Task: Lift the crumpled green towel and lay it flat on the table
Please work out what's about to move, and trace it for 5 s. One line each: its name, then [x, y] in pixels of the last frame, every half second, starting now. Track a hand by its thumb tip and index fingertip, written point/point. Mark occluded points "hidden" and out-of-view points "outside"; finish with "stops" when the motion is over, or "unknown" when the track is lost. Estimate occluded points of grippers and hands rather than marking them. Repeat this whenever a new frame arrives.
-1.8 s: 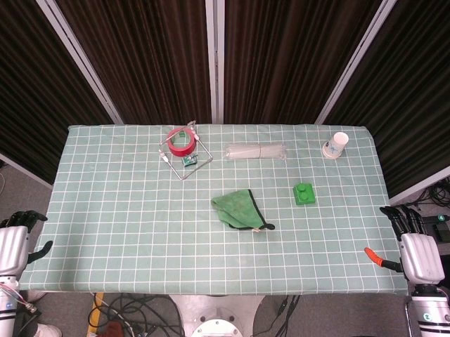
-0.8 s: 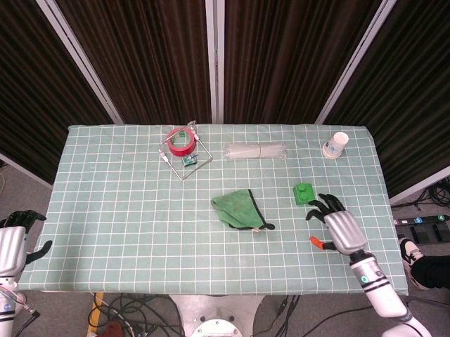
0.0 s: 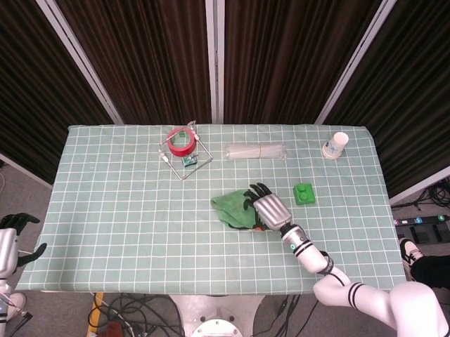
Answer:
green towel with black trim: [240, 210] [235, 211] [227, 210] [206, 191] [189, 179] [185, 181] [181, 179] [169, 182] [165, 183] [168, 183] [171, 181]
left robot hand: [46, 244]/[39, 221] [60, 234]/[55, 210] [82, 221]/[79, 197] [126, 203]/[126, 179] [147, 201]/[143, 184] [159, 201]/[152, 192] [165, 200]/[157, 192] [166, 201]/[157, 190] [160, 205]/[155, 191] [156, 204]/[154, 193] [148, 199]/[147, 191]
right robot hand: [255, 228]/[245, 209] [243, 217]/[236, 202] [230, 201]/[226, 190] [210, 170]/[206, 158] [186, 175]/[179, 159] [171, 179]/[161, 160] [160, 179]/[151, 158] [153, 177]/[147, 160] [160, 171]/[155, 157] [164, 173]/[159, 158] [175, 173]/[171, 157]

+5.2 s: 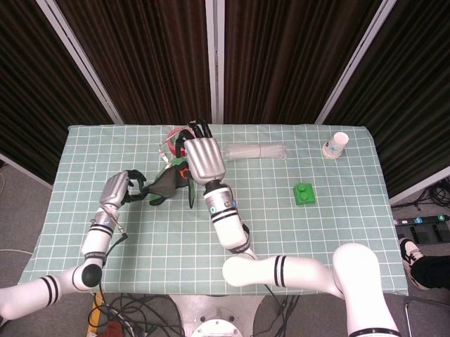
green towel with black trim: [172, 180] [184, 173] [181, 176] [177, 189] [179, 199] [179, 164] [180, 181] [186, 201] [189, 212] [190, 222] [191, 227]
left robot hand: [144, 196]/[142, 190] [131, 176]/[125, 172] [128, 175]/[123, 170] [134, 199]/[129, 193] [136, 205]/[134, 199] [131, 157]/[125, 152] [137, 187]/[134, 180] [145, 222]/[142, 216] [147, 242]/[146, 235] [152, 258]/[157, 236] [157, 260]/[161, 232]
right robot hand: [181, 172]/[178, 157] [210, 166]/[207, 153] [214, 170]/[212, 160] [221, 192]/[218, 184] [226, 196]/[223, 187] [214, 154]/[209, 145] [223, 182]/[216, 173] [230, 215]/[225, 207] [230, 233]/[225, 225] [231, 244]/[225, 238] [235, 255]/[228, 249]

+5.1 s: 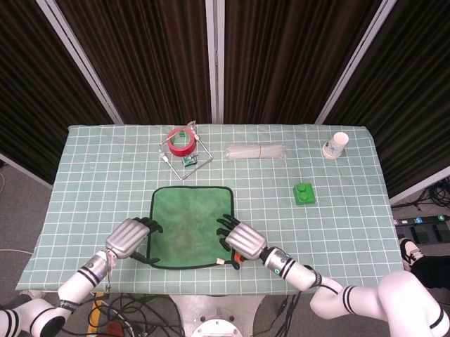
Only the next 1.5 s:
left robot hand: [158, 260]/[162, 232] [159, 256]/[161, 227] [113, 224]/[112, 195] [71, 237]/[66, 207]
right robot hand: [236, 258]/[229, 251] [227, 279]/[214, 241] [286, 231]/[277, 200] [343, 237]/[347, 201]

